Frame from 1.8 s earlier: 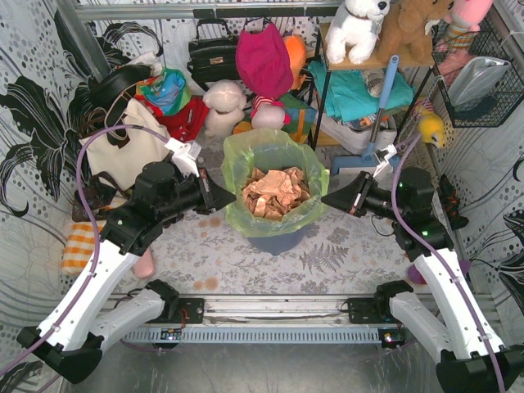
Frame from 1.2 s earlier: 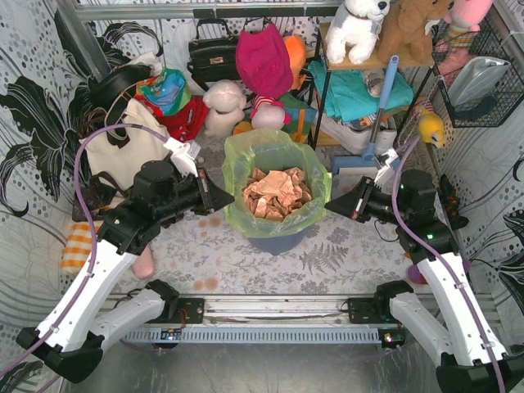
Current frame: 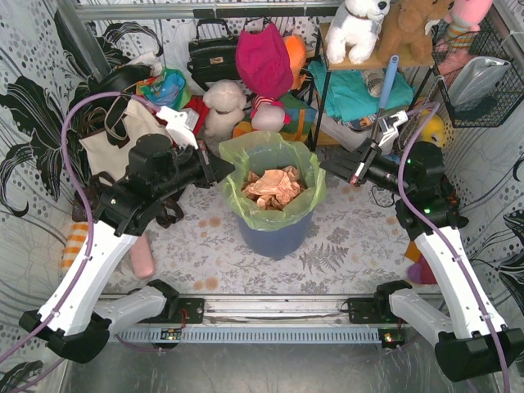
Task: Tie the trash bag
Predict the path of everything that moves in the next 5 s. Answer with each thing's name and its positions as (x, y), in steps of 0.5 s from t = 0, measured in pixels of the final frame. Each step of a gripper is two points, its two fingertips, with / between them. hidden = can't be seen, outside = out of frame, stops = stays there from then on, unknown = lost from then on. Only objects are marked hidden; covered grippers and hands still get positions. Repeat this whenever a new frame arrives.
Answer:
green plastic trash bag: (273, 181) (274, 191) (275, 191) (275, 192) (277, 195) (278, 193) (278, 193) (278, 193) (278, 195) (280, 191) (281, 183)
robot's left gripper: (233, 166)/(233, 166) (228, 179)/(228, 179) (229, 182)/(229, 182) (229, 182)/(229, 182) (229, 183)/(229, 183) (230, 183)/(230, 183) (230, 184)/(230, 184) (230, 184)/(230, 184) (228, 189)/(228, 189) (230, 191)/(230, 191) (240, 157)/(240, 157)
robot's right gripper: (321, 163)/(321, 163) (323, 174)/(334, 178) (314, 187)/(324, 193) (315, 192)/(321, 195) (322, 194)/(328, 196) (324, 194)/(333, 197) (330, 198)/(336, 200) (325, 206)/(333, 209) (329, 212)/(329, 212) (334, 191)/(334, 191) (319, 156)/(319, 156)

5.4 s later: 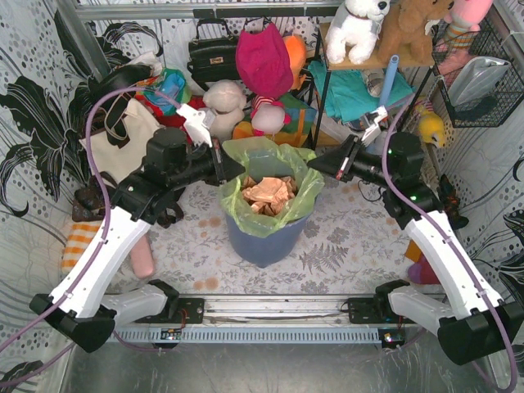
green plastic trash bag: (271, 185) (261, 196) (254, 204) (256, 203) (252, 204) (248, 204) (247, 207) (248, 216) (251, 222) (248, 210) (245, 198)
blue trash bin: (267, 210) (266, 213) (266, 216) (267, 217) (263, 218) (259, 219) (255, 220) stops
robot's left gripper: (245, 168)/(245, 168) (231, 196)/(231, 196) (237, 229)/(237, 229) (243, 197)/(243, 197) (239, 159)/(239, 159) (237, 157)/(237, 157) (225, 210)/(225, 210) (225, 253)/(225, 253) (223, 269)/(223, 269) (217, 176)/(217, 176) (198, 141)/(200, 143)
robot's right gripper: (308, 162)/(308, 162) (265, 170)/(265, 170) (256, 197)/(256, 197) (258, 170)/(258, 170) (275, 133)/(275, 133) (275, 133)/(275, 133) (261, 186)/(261, 186) (268, 222)/(268, 222) (273, 227)/(273, 227) (266, 164)/(266, 164) (279, 135)/(280, 134)

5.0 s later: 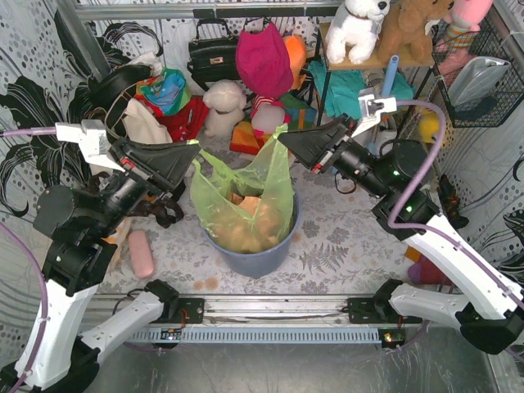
green plastic trash bag: (245, 197) (245, 197) (246, 197) (246, 196) (245, 193) (244, 184) (253, 168) (257, 163) stops
blue trash bin: (251, 221) (251, 221) (251, 221) (251, 221) (251, 221) (249, 216) (253, 199) (258, 195) stops
robot's left gripper: (197, 141)/(200, 143) (195, 159)/(211, 167) (206, 159)/(222, 169) (213, 145)/(228, 156) (212, 143)/(227, 154) (214, 112)/(231, 124) (213, 105)/(228, 121) (226, 108)/(239, 120) (203, 103)/(219, 111) (200, 105)/(211, 110) (217, 107)/(217, 107)
robot's right gripper: (280, 134)/(282, 133) (265, 154)/(270, 143) (270, 153)/(280, 141) (278, 150)/(293, 139) (272, 137)/(273, 131) (271, 102)/(266, 94) (294, 109)/(294, 99) (287, 121)/(291, 114) (280, 111)/(284, 105) stops

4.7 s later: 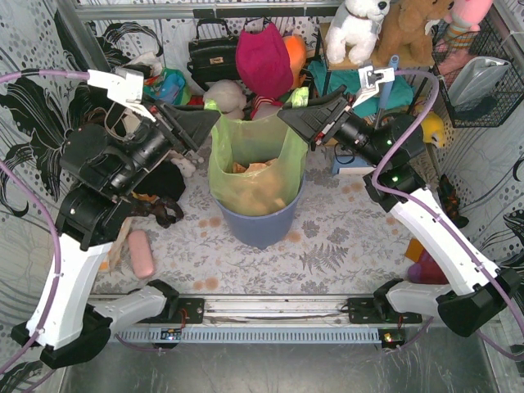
green plastic trash bag: (256, 162) (256, 161) (252, 159) (249, 158) (249, 157) (249, 157) (249, 158) (255, 159) (256, 144) (270, 165) (272, 169)
blue trash bin: (258, 195) (258, 195) (258, 195) (258, 195) (258, 195) (258, 195) (258, 195) (258, 194) (255, 186) (270, 202) (272, 204)
robot's left gripper: (207, 107)/(217, 111) (217, 108)/(217, 108) (186, 131)/(186, 131) (152, 101)/(154, 100) (156, 107)/(181, 109) (165, 109)/(190, 108) (190, 100)/(211, 102) (225, 97)/(229, 110) (218, 61)/(220, 76) (217, 88)/(221, 98) (224, 105)/(227, 117)
robot's right gripper: (281, 110)/(285, 105) (282, 110)/(286, 105) (283, 110)/(286, 105) (282, 111)/(286, 106) (283, 112)/(287, 106) (283, 113)/(288, 106) (282, 115)/(287, 107) (271, 108)/(274, 100) (277, 57)/(278, 55) (285, 96)/(287, 95) (292, 105)/(296, 101)

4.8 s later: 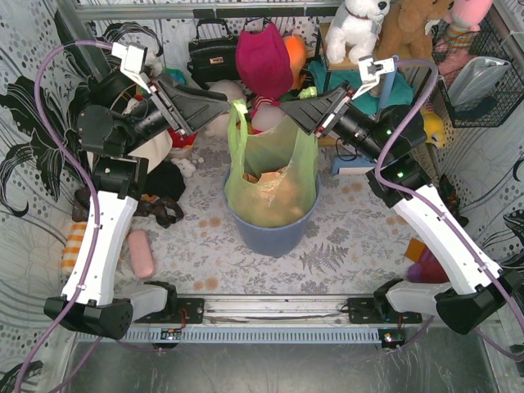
green plastic trash bag: (271, 169) (272, 170) (274, 170) (274, 170) (274, 170) (275, 162) (275, 167) (275, 166) (268, 159) stops
blue trash bin: (272, 204) (272, 204) (272, 204) (272, 204) (272, 204) (273, 201) (275, 203) (276, 203) (270, 195) stops
robot's left gripper: (225, 95)/(228, 102) (220, 119)/(222, 139) (257, 129)/(263, 148) (231, 115)/(246, 134) (244, 116)/(255, 126) (243, 98)/(243, 98) (232, 106)/(236, 108) (236, 93)/(240, 95) (212, 80)/(212, 80) (199, 86)/(218, 91) (206, 97)/(221, 115)
robot's right gripper: (283, 102)/(288, 99) (297, 110)/(303, 105) (298, 117)/(308, 110) (310, 122)/(320, 115) (310, 118)/(317, 114) (306, 93)/(306, 93) (309, 107)/(310, 106) (310, 97)/(311, 97) (300, 77)/(300, 77) (297, 98)/(298, 97) (312, 95)/(321, 90)

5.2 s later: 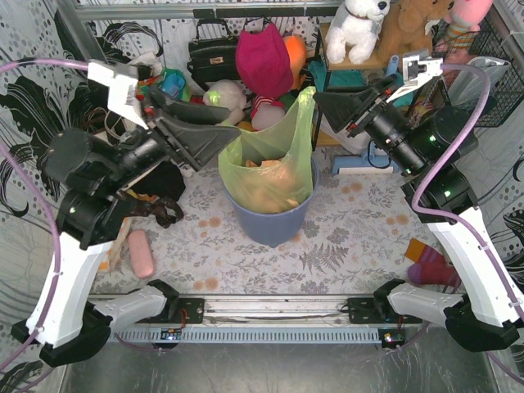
robot's left gripper: (228, 109)/(239, 126) (279, 138)/(285, 155) (294, 134)/(305, 147) (287, 108)/(307, 122) (292, 107)/(309, 118) (300, 104)/(316, 115) (297, 92)/(313, 109) (283, 93)/(301, 110) (294, 109)/(298, 125) (310, 108)/(314, 127) (314, 98)/(321, 116)
robot's right gripper: (317, 93)/(327, 89) (310, 93)/(318, 90) (313, 85)/(313, 85) (314, 81)/(314, 81) (316, 81)/(326, 74) (312, 89)/(322, 83) (321, 88)/(333, 81) (328, 89)/(344, 81) (332, 90)/(348, 82) stops

